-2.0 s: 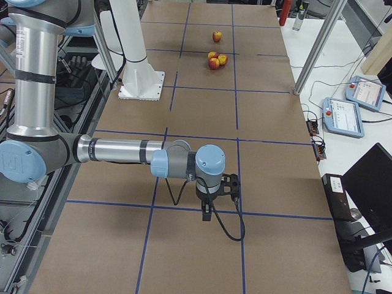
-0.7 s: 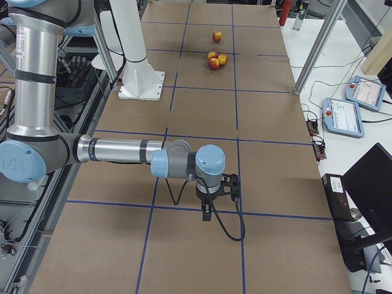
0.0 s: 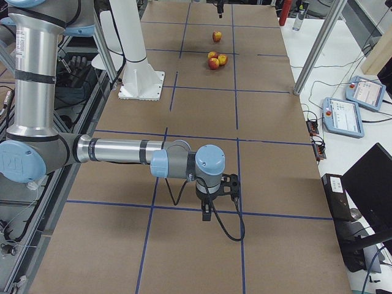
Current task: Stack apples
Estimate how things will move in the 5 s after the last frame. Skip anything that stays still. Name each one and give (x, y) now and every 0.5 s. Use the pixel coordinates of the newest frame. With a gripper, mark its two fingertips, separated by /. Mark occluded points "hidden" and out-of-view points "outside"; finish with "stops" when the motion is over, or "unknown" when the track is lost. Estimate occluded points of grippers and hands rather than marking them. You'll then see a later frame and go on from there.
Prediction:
red-yellow apple: (217, 37) (217, 37) (217, 37) (217, 37) (217, 37) (218, 35) (219, 33) (220, 31) (220, 37) (220, 44) (219, 50)
robot's left gripper: (223, 20)/(222, 25) (223, 29)/(222, 34) (221, 33)/(220, 38) (219, 36)/(218, 41) (218, 37)/(216, 42) (217, 39)/(215, 43) (214, 37)/(213, 40) (218, 35)/(218, 38) (219, 43)/(220, 47) (218, 50)/(220, 54) (217, 52)/(220, 57)

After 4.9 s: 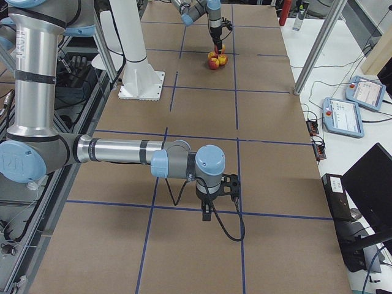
robot's left gripper: (217, 52)/(220, 56) (215, 55)/(217, 59) (214, 55)/(217, 60) (216, 51)/(219, 57) (225, 41)/(227, 46) (228, 29)/(228, 35) (227, 8)/(223, 14) outside/(215, 3) outside/(213, 3) outside outside

